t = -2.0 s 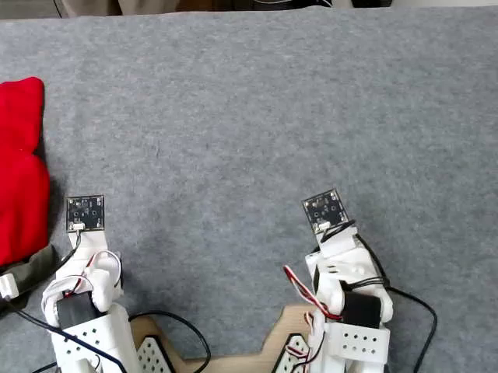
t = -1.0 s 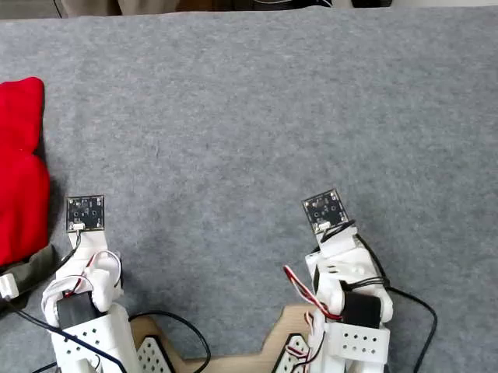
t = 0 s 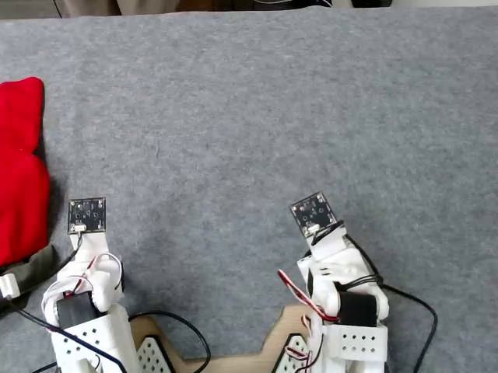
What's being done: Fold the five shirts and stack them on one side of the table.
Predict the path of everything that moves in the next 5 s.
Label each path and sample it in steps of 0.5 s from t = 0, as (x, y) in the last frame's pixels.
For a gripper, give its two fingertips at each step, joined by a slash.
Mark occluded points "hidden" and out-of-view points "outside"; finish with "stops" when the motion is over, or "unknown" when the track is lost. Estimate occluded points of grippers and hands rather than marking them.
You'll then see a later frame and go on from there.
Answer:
red shirt: (19, 173) (19, 173) (19, 173) (19, 173) (19, 173) (19, 173) (19, 173) (18, 173) (16, 163) (13, 152) (8, 156)
left gripper: (101, 268)/(109, 268) (23, 247)/(33, 244) outside outside outside outside outside outside outside outside outside
right gripper: (316, 260)/(323, 256) (324, 229)/(331, 227) (321, 179)/(330, 177) (205, 141)/(211, 136) (115, 151)/(121, 146) (105, 146)/(111, 141) (108, 143)/(114, 137) (132, 124)/(138, 119) (201, 99)/(208, 96) (270, 73)/(278, 72) (305, 59)/(313, 59)

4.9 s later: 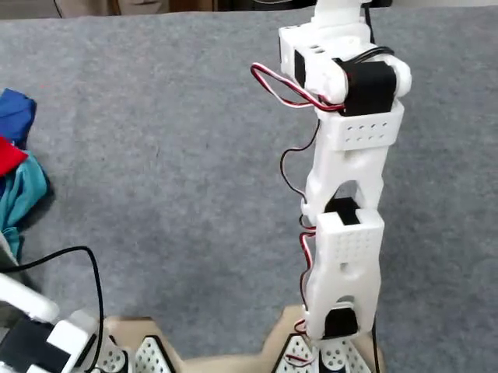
red shirt: (8, 156) (8, 156) (8, 156) (8, 156) (8, 156) (9, 139) (71, 120) (170, 157) (210, 189) (212, 196) (214, 202)
left gripper: outside outside outside outside outside outside (109, 66)/(118, 68) (219, 143)/(226, 147) (247, 198)/(261, 202) (172, 205)/(200, 206) (97, 212)/(140, 210)
right gripper: (309, 58)/(317, 58) (288, 64)/(296, 62) (286, 66)/(295, 64) (286, 66)/(295, 64) (286, 66)/(295, 64) (300, 65)/(309, 64) (390, 63)/(398, 65) outside outside outside (241, 211)/(257, 200)

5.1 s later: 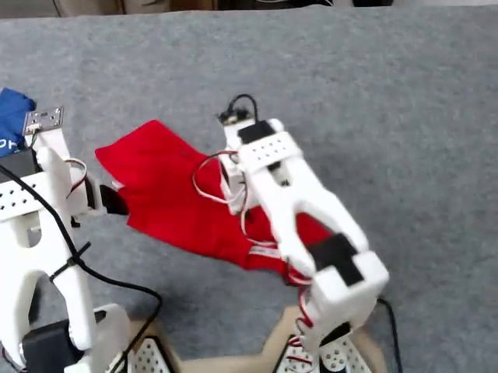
red shirt: (214, 204) (212, 197) (219, 197) (228, 198) (238, 199) (240, 199) (240, 199) (238, 200) (232, 198) (204, 176) (191, 185)
left gripper: (82, 214)/(128, 211) (82, 213)/(128, 210) (75, 197)/(122, 192) (68, 176)/(115, 170) (60, 156)/(108, 147) (162, 126)/(205, 118) (219, 132)/(254, 126) (206, 138)/(212, 138) (162, 127)/(168, 127) (79, 99)/(86, 99) (100, 173)/(107, 173)
right gripper: (241, 211)/(257, 200) (240, 197)/(248, 193) (252, 193)/(260, 179) (268, 192)/(278, 164) (283, 191)/(296, 149) (356, 190)/(372, 163) (393, 186)/(406, 169) (393, 185)/(406, 168) (393, 185)/(406, 168) (366, 177)/(380, 159) (325, 173)/(339, 154)

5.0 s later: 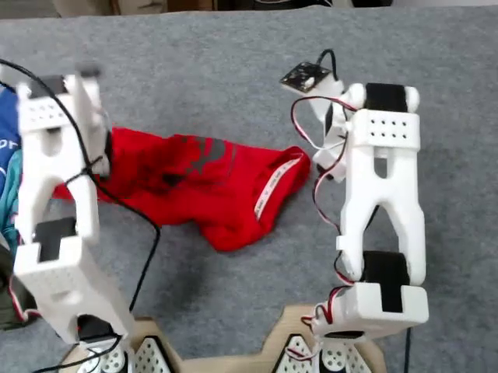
red shirt: (191, 185) (179, 203) (173, 214) (173, 214) (173, 214) (173, 214) (173, 213) (173, 206) (171, 198) (172, 197) (182, 182)
left gripper: (100, 173)/(107, 173) (85, 231)/(113, 225) (78, 256)/(117, 245) (81, 231)/(117, 215) (85, 208)/(113, 190) (90, 195)/(100, 190) (93, 188)/(100, 186) (83, 169)/(90, 166) (81, 143)/(87, 140) (84, 139)/(91, 137) (85, 122)/(92, 120)
right gripper: (325, 173)/(339, 154) (322, 174)/(336, 155) (319, 177)/(333, 157) (315, 180)/(329, 159) (311, 182)/(325, 162) (311, 182)/(325, 162) (310, 179)/(324, 159) (305, 162)/(320, 144) (264, 151)/(282, 136) (234, 164)/(249, 155) (254, 155)/(261, 151)

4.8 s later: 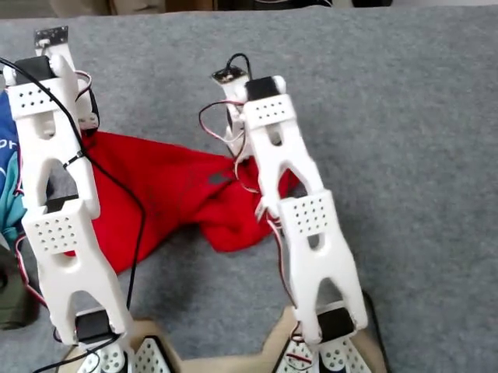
red shirt: (173, 196) (195, 161) (218, 126) (237, 183) (243, 194) (245, 200) stops
left gripper: (84, 138)/(91, 135) (86, 99)/(92, 98) (87, 61)/(93, 61) (154, 218)/(160, 218) (153, 243)/(159, 243) (153, 255)/(159, 255) (153, 256)/(160, 256) (153, 256)/(160, 256) (153, 256)/(160, 256) (153, 256)/(160, 256) (153, 250)/(159, 250)
right gripper: (244, 163)/(251, 159) (270, 144)/(277, 139) (297, 124)/(303, 120) (296, 211)/(302, 207) (310, 206)/(320, 181) (299, 177)/(313, 150) (282, 166)/(299, 144) (279, 172)/(294, 154) (279, 173)/(290, 160) (280, 169)/(286, 164) (285, 159)/(291, 154)

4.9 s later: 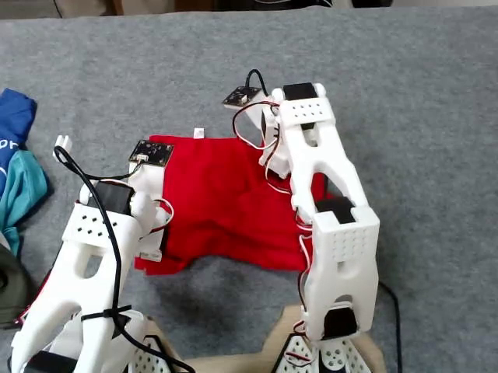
red shirt: (245, 202) (249, 183) (252, 173) (255, 178) (259, 183) (253, 178) (235, 155) (235, 141) (238, 159) (242, 179) (245, 191)
left gripper: (153, 256)/(160, 256) (152, 229)/(159, 229) (136, 202)/(143, 201) (98, 171)/(107, 169) (60, 141)/(70, 138) (53, 109)/(63, 106) (93, 74)/(100, 73) (103, 51)/(109, 51) (117, 96)/(123, 95) (130, 144)/(136, 143) (131, 160)/(138, 159)
right gripper: (280, 169)/(286, 164) (305, 118)/(312, 112) (341, 82)/(347, 77) (391, 70)/(398, 65) (441, 58)/(448, 52) (433, 45)/(441, 40) (339, 33)/(345, 28) (338, 9)/(344, 5) (344, 44)/(350, 39) (352, 83)/(358, 78) (357, 118)/(363, 113)

